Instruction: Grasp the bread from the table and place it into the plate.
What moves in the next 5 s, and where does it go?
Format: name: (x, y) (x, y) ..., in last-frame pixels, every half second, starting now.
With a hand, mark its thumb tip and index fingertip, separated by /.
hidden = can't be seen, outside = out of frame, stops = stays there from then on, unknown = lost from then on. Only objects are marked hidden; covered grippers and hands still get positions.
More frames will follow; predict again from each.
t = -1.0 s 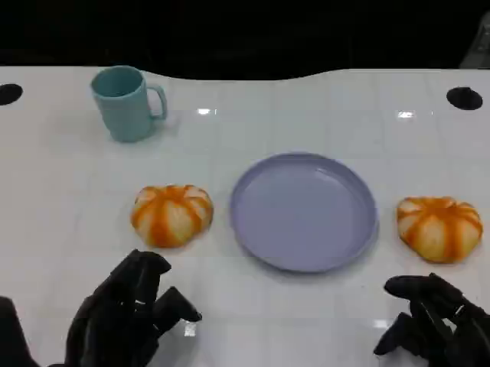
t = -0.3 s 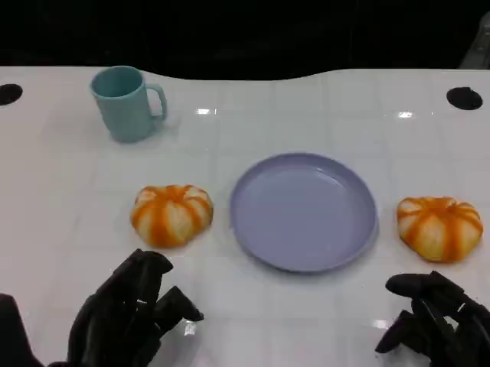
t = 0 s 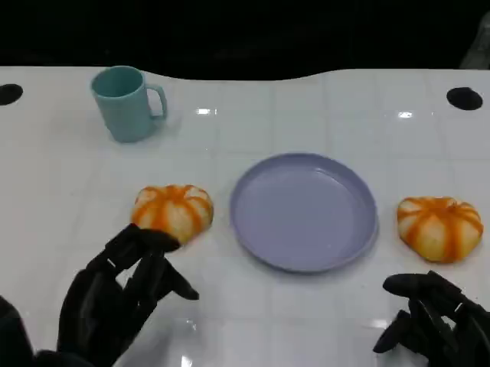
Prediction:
orange-striped bread roll: (172, 216) (172, 216) (172, 216) (172, 216) (172, 216) (172, 216) (171, 213) (220, 187) (268, 160) (294, 168) (305, 199)
left robot hand: (198, 297)/(179, 245) (202, 271)/(206, 203) (181, 274)/(203, 177) (178, 260)/(207, 166) (172, 245)/(202, 171) (175, 238)/(198, 179) (175, 234)/(194, 187) (217, 210)/(240, 166) (259, 186)/(286, 144) (285, 181)/(310, 134) (299, 189)/(320, 132)

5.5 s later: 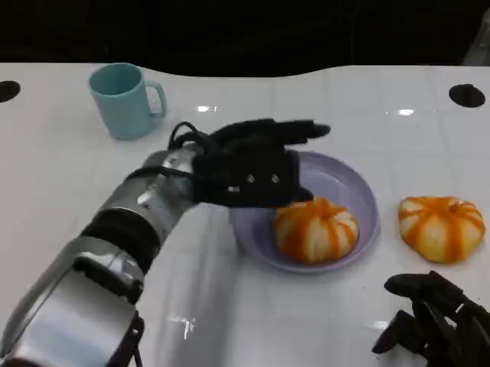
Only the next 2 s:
left robot hand: (312, 196)/(329, 129) (282, 150)/(289, 106) (239, 221)/(220, 166) (216, 282)/(187, 228) (211, 310)/(180, 256)

